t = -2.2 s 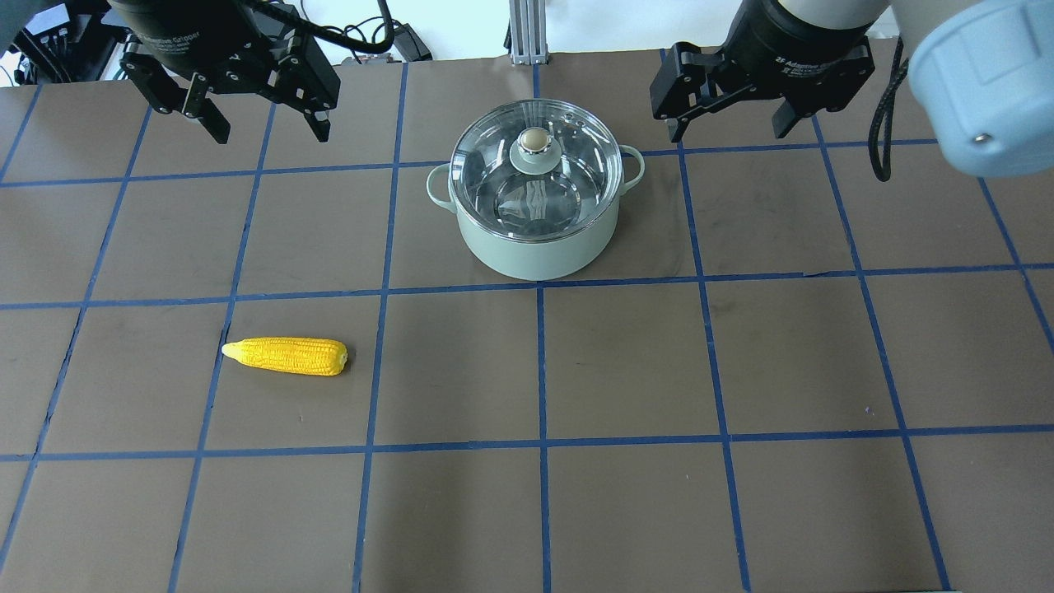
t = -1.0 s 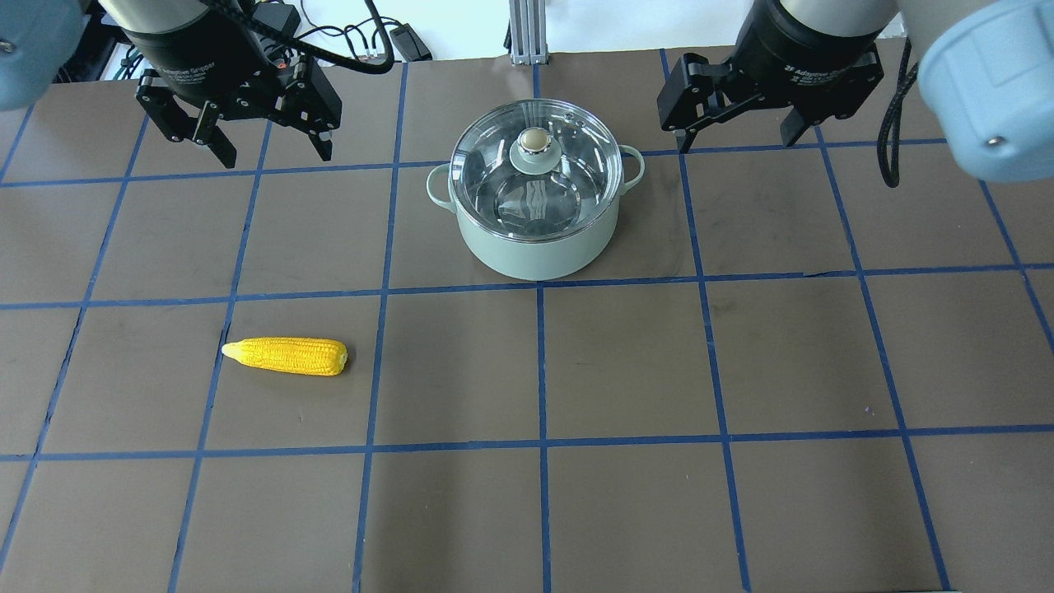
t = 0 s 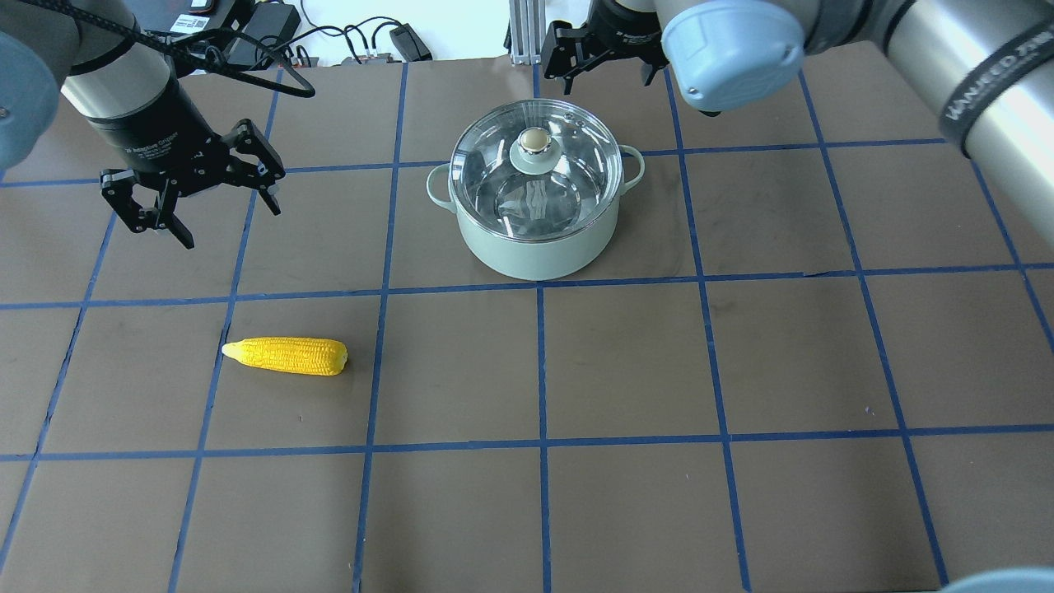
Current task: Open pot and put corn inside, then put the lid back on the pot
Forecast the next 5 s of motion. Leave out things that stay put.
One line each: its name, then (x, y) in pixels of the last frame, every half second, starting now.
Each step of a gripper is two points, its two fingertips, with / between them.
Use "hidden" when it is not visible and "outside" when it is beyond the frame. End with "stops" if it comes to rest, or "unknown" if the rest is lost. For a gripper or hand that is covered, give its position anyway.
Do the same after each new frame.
yellow corn cob: (287, 354) (287, 354) (287, 354) (287, 355) (287, 356) (286, 359) (282, 367) (280, 374) (270, 370) (228, 321) (257, 202)
glass pot lid: (535, 168) (535, 168) (535, 168) (535, 168) (535, 168) (537, 165) (566, 144) (676, 143) (762, 169) (773, 175) (774, 176)
robot's left gripper: (199, 250)/(276, 217) (185, 281)/(243, 229) (201, 310)/(238, 253) (230, 346)/(263, 290) (258, 366)/(284, 312) (277, 397)/(302, 345) (280, 389)/(303, 337) (278, 391)/(301, 340) (284, 394)/(297, 368) (221, 329)/(236, 303) (260, 205)/(267, 184)
robot's right gripper: (553, 86)/(623, 79) (531, 103)/(595, 96) (513, 125)/(575, 117) (512, 145)/(568, 138) (520, 146)/(558, 142) (521, 142)/(555, 138) (538, 112)/(576, 108) (674, 92)/(721, 90) (739, 123)/(790, 120) (747, 129)/(799, 126) (747, 128)/(799, 125)

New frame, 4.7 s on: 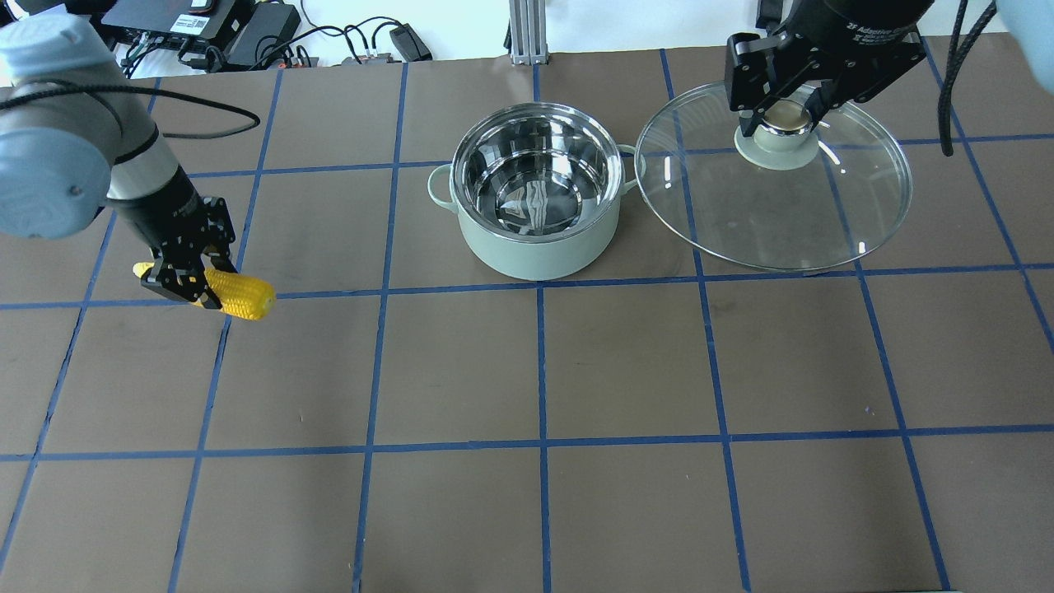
yellow corn cob: (209, 288) (295, 139) (415, 101) (488, 112) (505, 127) (523, 141) (532, 152) (533, 165) (535, 176) stops
glass pot lid: (774, 176) (774, 176) (774, 176) (776, 176) (779, 178) (782, 179) (784, 180) (784, 180) (765, 161) (674, 141) (582, 147)
robot's left gripper: (221, 278)/(234, 255) (311, 152)/(315, 131) (438, 111)/(436, 91) (511, 119)/(506, 101) (534, 133)/(529, 115) (550, 150)/(544, 133) (552, 157)/(547, 142) (547, 160)/(535, 120) (523, 145)/(513, 91) (403, 141)/(409, 83) (231, 192)/(277, 130)
robot's right gripper: (747, 128)/(799, 126) (747, 128)/(799, 125) (748, 128)/(800, 125) (750, 128)/(802, 125) (756, 127)/(808, 123) (757, 130)/(809, 126) (758, 133)/(809, 129) (757, 132)/(809, 128) (755, 125)/(806, 119) (657, 96)/(700, 90) (555, 117)/(592, 116)

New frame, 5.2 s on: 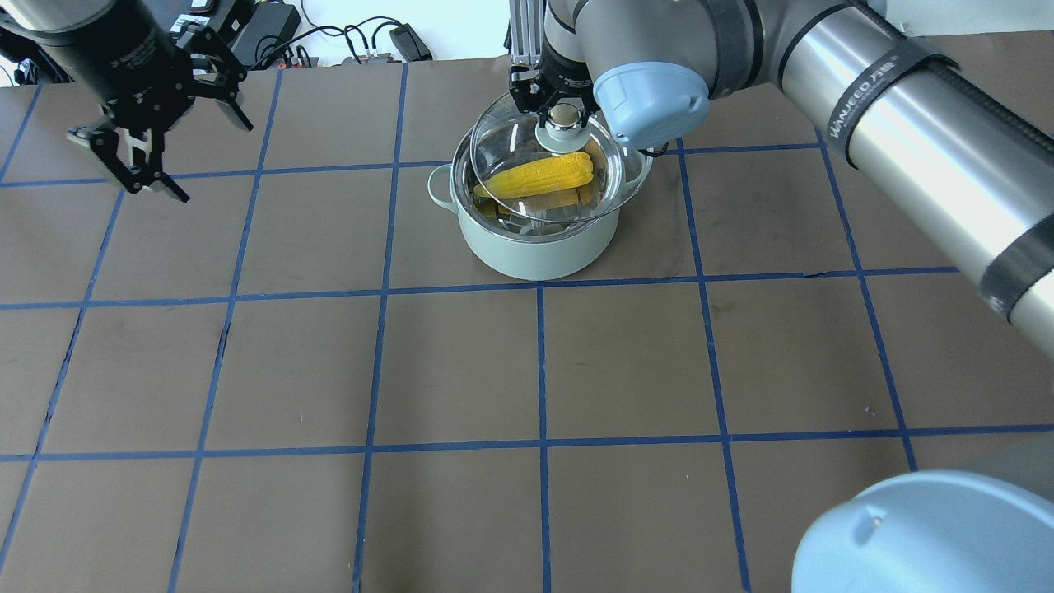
glass pot lid: (560, 153) (542, 164) (537, 165) stops
robot's left gripper: (166, 196)/(229, 132) (118, 187)/(202, 135) (107, 164)/(201, 132) (173, 153)/(264, 134) (229, 158)/(316, 145) (240, 172)/(326, 162) stops
robot's right gripper: (542, 124)/(578, 124) (525, 129)/(561, 130) (522, 135)/(556, 136) (523, 136)/(558, 137) (525, 137)/(559, 137) (519, 142)/(553, 143) (519, 144)/(553, 144) (522, 146)/(556, 146) (522, 149)/(557, 149) (513, 133)/(579, 133) (607, 116)/(689, 111)

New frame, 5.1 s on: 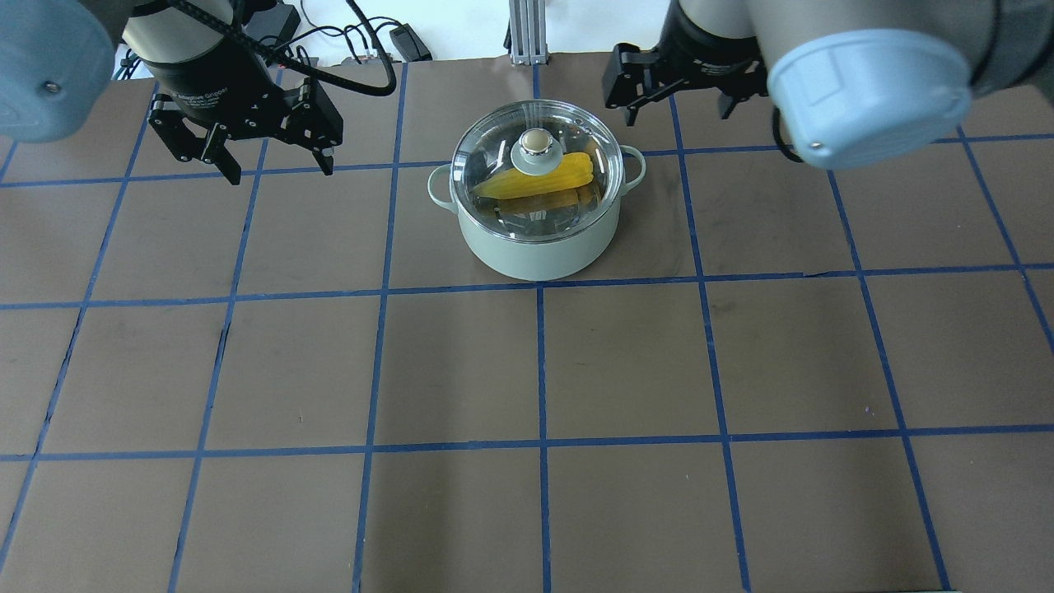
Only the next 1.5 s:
robot's right gripper: (632, 118)/(718, 113) (706, 167)/(804, 163) stops

